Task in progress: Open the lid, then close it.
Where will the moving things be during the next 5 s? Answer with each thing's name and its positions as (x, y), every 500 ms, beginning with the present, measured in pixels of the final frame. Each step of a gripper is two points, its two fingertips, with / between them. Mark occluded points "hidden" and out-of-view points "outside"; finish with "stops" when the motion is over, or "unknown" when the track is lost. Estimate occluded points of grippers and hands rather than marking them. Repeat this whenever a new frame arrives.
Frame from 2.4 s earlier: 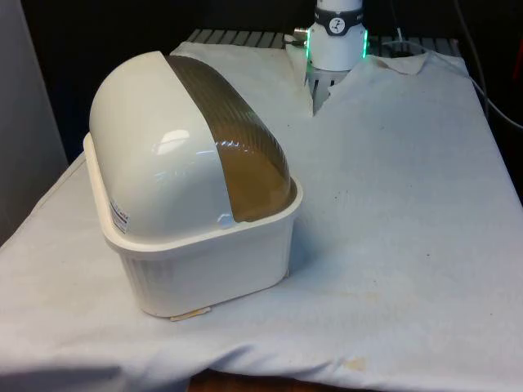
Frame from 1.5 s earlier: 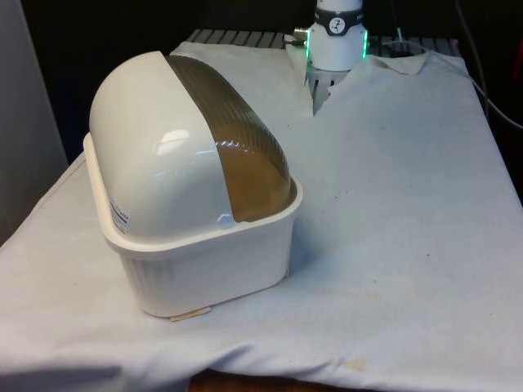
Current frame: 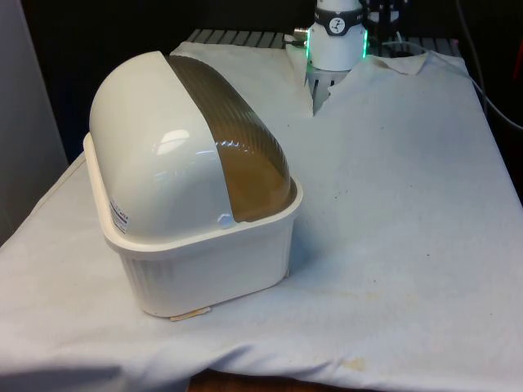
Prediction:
black robot gripper: (380, 39)/(386, 40) (372, 56)/(378, 56) (362, 76)/(368, 77) (350, 95)/(356, 96) (338, 107)/(344, 110) (322, 106)/(329, 108) (313, 105)/(318, 109) (312, 113)/(318, 117) (314, 123)/(320, 128) (302, 135)/(307, 140) (286, 139)/(292, 144)

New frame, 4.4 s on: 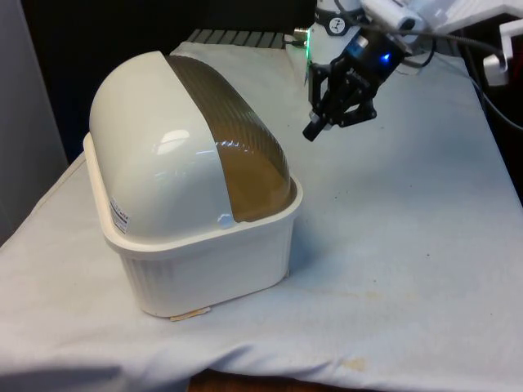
black robot gripper: (305, 135)/(311, 140) (289, 138)/(295, 143) (279, 140)/(285, 145) (277, 140)/(282, 145) (274, 140)/(279, 145) (270, 135)/(275, 141) (270, 135)/(275, 140) (273, 146)/(278, 152) (276, 150)/(280, 156) (278, 153)/(283, 158) (281, 150)/(285, 156)

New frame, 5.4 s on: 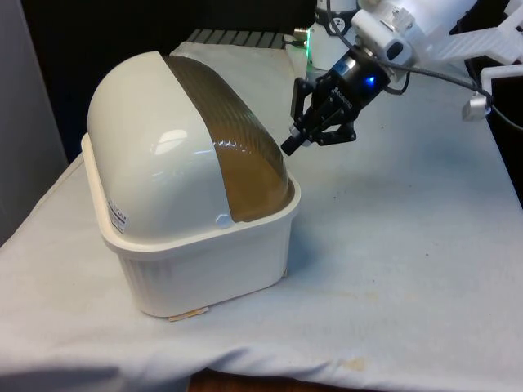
translucent brown container lid: (235, 142) (235, 142) (235, 142) (231, 140) (222, 136) (213, 131) (209, 128) (208, 126) (208, 124) (205, 123) (203, 122)
black robot gripper: (283, 149)/(288, 154) (279, 147)/(285, 152) (274, 144)/(279, 149) (265, 137)/(270, 142) (254, 123)/(258, 129) (242, 110)/(247, 116) (224, 91)/(228, 97) (201, 69)/(205, 74) (179, 46)/(182, 52) (162, 34)/(166, 40) (149, 14)/(154, 20)

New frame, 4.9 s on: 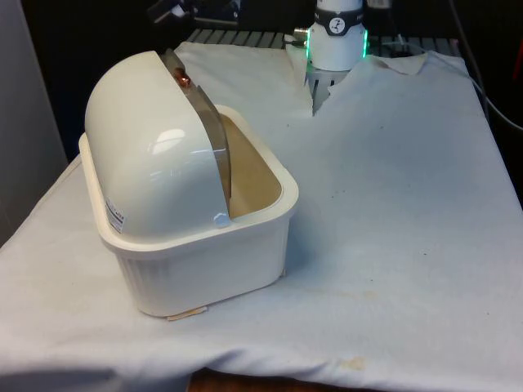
black robot gripper: (149, 14)/(154, 20) outside outside outside (175, 12)/(181, 15) (171, 19)/(177, 23) (165, 23)/(171, 27) (170, 37)/(177, 41) (164, 48)/(171, 51) (165, 60)/(172, 64) (168, 75)/(175, 79)

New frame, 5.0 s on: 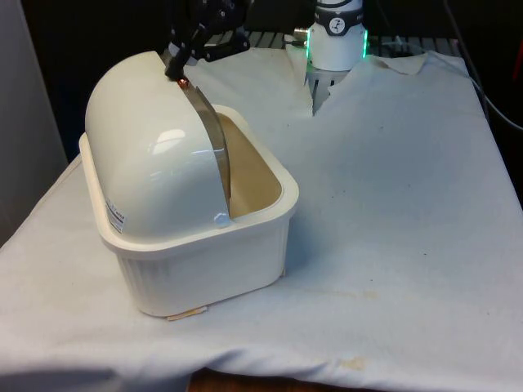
translucent brown container lid: (203, 122) (205, 123) (212, 127) (220, 130) (226, 133) (231, 138) (235, 141) stops
black robot gripper: (168, 75)/(175, 79) (170, 75)/(177, 79) (191, 83)/(198, 87) (211, 91)/(218, 94) (234, 98)/(240, 101) (261, 105)/(268, 106) (286, 110)/(293, 110) (298, 106)/(304, 107) (309, 103)/(315, 103) (315, 103)/(321, 103) (318, 107)/(324, 107)

